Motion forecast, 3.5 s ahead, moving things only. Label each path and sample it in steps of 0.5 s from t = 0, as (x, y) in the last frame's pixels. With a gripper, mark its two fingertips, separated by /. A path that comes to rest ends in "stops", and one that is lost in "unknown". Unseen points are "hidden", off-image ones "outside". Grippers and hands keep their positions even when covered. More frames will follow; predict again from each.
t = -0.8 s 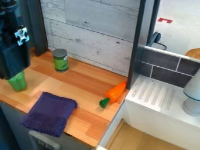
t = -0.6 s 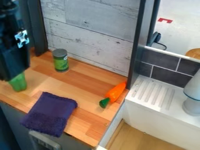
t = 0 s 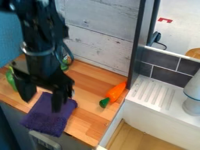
purple cloth: (49, 114) (49, 114) (49, 114) (50, 113) (56, 106) (66, 96) (76, 87) (84, 79)
black robot gripper: (27, 102)/(56, 112) (43, 108)/(66, 118) (50, 111)/(69, 119) (45, 107)/(63, 114) (50, 100)/(68, 106) (59, 88)/(76, 93) (67, 76)/(85, 80) (74, 67)/(92, 70)

